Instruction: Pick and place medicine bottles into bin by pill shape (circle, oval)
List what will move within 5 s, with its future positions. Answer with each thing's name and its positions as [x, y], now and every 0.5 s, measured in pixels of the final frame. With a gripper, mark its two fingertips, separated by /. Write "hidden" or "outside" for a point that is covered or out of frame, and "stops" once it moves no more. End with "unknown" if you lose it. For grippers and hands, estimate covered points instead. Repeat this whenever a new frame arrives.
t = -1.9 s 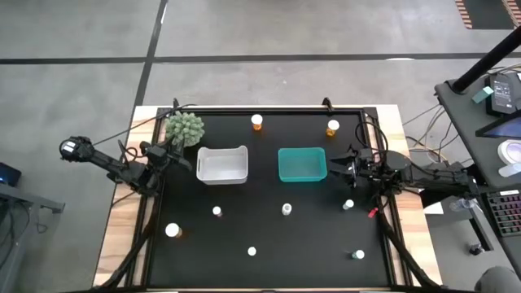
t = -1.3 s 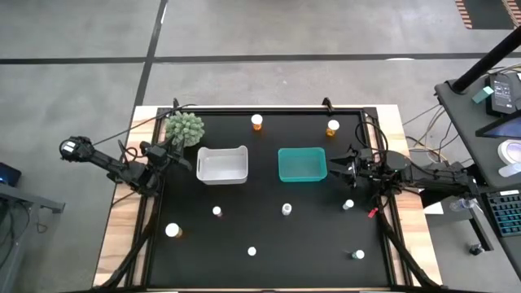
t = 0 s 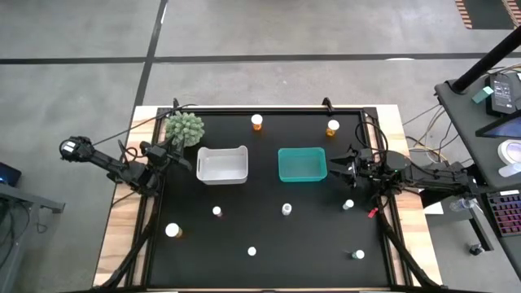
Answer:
left gripper: [185, 138]/[192, 169] [185, 138]/[192, 169] [184, 139]/[191, 164] [184, 139]/[189, 156] [183, 140]/[187, 147] [182, 139]/[185, 144] [185, 140]/[189, 144] [191, 138]/[195, 142] [217, 143]/[222, 151] [243, 153]/[248, 164] [238, 192]/[234, 210]
right gripper: [330, 160]/[329, 170] [330, 160]/[329, 170] [331, 157]/[330, 167] [334, 152]/[333, 163] [337, 147]/[335, 158] [350, 139]/[346, 151] [347, 131]/[344, 146] [328, 128]/[324, 145] [322, 131]/[318, 146] stops

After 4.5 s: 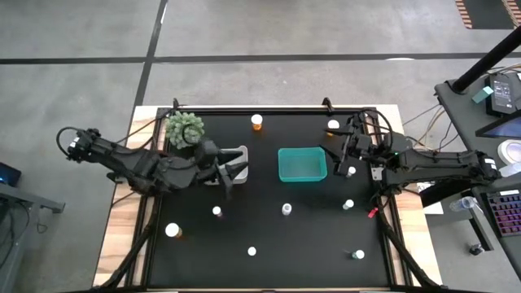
small bottle with pink label: [217, 212] hidden hidden hidden hidden hidden hidden [269, 187] [274, 183] [275, 180] [280, 172]
left gripper: [243, 153]/[248, 164] [238, 192]/[234, 210] [228, 201]/[219, 217] [224, 203]/[215, 218] [221, 208]/[216, 216] [231, 203]/[227, 211] [241, 198]/[238, 206] [268, 186]/[266, 194] [277, 179]/[275, 187] [277, 174]/[275, 187] [272, 167]/[270, 187]
right gripper: [323, 130]/[319, 145] [323, 130]/[319, 145] [323, 130]/[319, 145] [322, 130]/[318, 145] [322, 130]/[318, 145] [318, 132]/[315, 147] [314, 134]/[311, 149] [290, 158]/[292, 174] [275, 172]/[280, 185] [273, 174]/[277, 184] [277, 169]/[280, 177]

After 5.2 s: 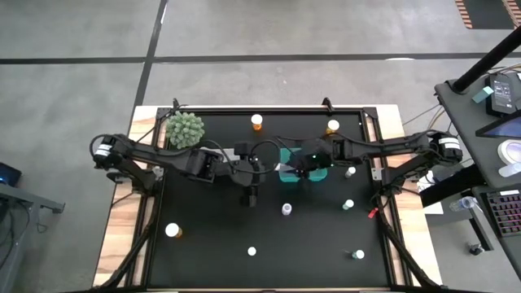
small bottle with pink label: [283, 168] [302, 152] [296, 155] [289, 157] stops
left gripper: [269, 164]/[267, 186] [266, 166]/[264, 188] [264, 171]/[260, 192] [261, 173]/[257, 194] [261, 175]/[256, 196] [256, 176]/[252, 197] [228, 205]/[215, 224] [191, 232]/[172, 244] [184, 227]/[166, 239] [183, 228]/[167, 238] [184, 228]/[172, 237]
right gripper: [280, 164]/[282, 173] [300, 148]/[300, 156] [294, 151]/[296, 159] [287, 153]/[288, 161] [287, 149]/[288, 163] [288, 144]/[288, 159] [291, 140]/[289, 152] stops

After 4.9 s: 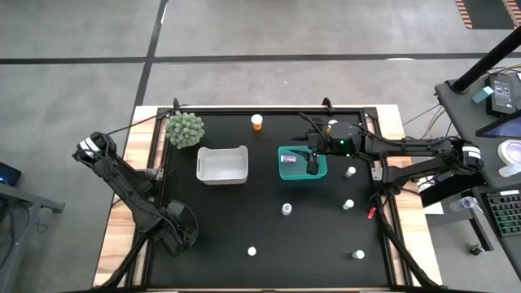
large amber bottle with white cap: hidden hidden [240, 190] hidden [211, 160] [210, 160] [210, 160] [210, 160] [210, 160] hidden [210, 160]
left gripper: [181, 228]/[168, 237] [199, 226]/[187, 236] [231, 196]/[223, 207] [228, 162]/[220, 171] [216, 156]/[207, 164] [216, 156]/[206, 164] [218, 155]/[204, 165] [219, 153]/[203, 165] [225, 154]/[212, 169] [241, 161]/[233, 181] [253, 176]/[249, 196]
right gripper: [291, 138]/[290, 150] [291, 138]/[290, 150] [291, 138]/[290, 150] [291, 138]/[290, 150] [291, 138]/[290, 150] [291, 138]/[290, 150] [291, 138]/[290, 150] [291, 138]/[290, 150] [291, 142]/[290, 154] [293, 156]/[293, 169] [299, 183]/[300, 196]

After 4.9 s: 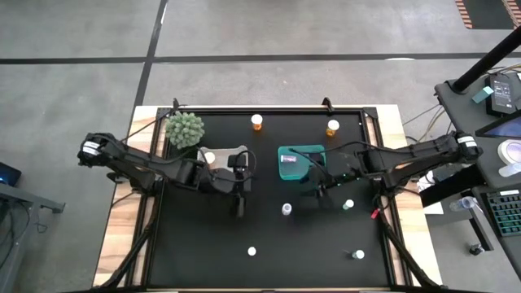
small white bottle: [287, 209] [287, 209] [287, 209] [287, 209] [287, 209] [286, 209] [267, 189] [241, 171] hidden hidden [230, 166]
left gripper: [252, 175]/[248, 195] [256, 180]/[250, 200] [255, 178]/[249, 199] [247, 172]/[245, 192] [243, 168]/[241, 187] [234, 161]/[236, 179] [224, 153]/[227, 170] [217, 150]/[221, 167] stops
right gripper: [299, 181]/[300, 195] [299, 189]/[300, 202] [289, 196]/[292, 211] [282, 204]/[286, 217] [282, 206]/[286, 215] [282, 205]/[286, 214] [265, 186]/[268, 195] [239, 167]/[243, 175] [223, 156]/[226, 164] [227, 160]/[230, 168] [228, 160]/[231, 172]

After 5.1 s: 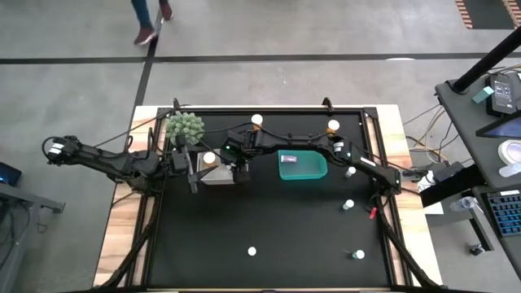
left gripper: [215, 149]/[219, 167] [215, 149]/[219, 167] [216, 149]/[221, 167] [218, 150]/[223, 167] [222, 151]/[227, 168] [234, 152]/[239, 170] [239, 146]/[245, 159] [233, 129]/[237, 145] [240, 120]/[243, 136] [253, 116]/[261, 130] [253, 120]/[261, 130]
right gripper: [229, 160]/[231, 173] [235, 153]/[238, 168] [248, 151]/[250, 167] [268, 155]/[269, 170] [287, 156]/[288, 170] [300, 151]/[299, 164] [305, 138]/[300, 149] [310, 133]/[304, 145] [307, 129]/[302, 139] [315, 122]/[309, 134] [325, 119]/[317, 131]

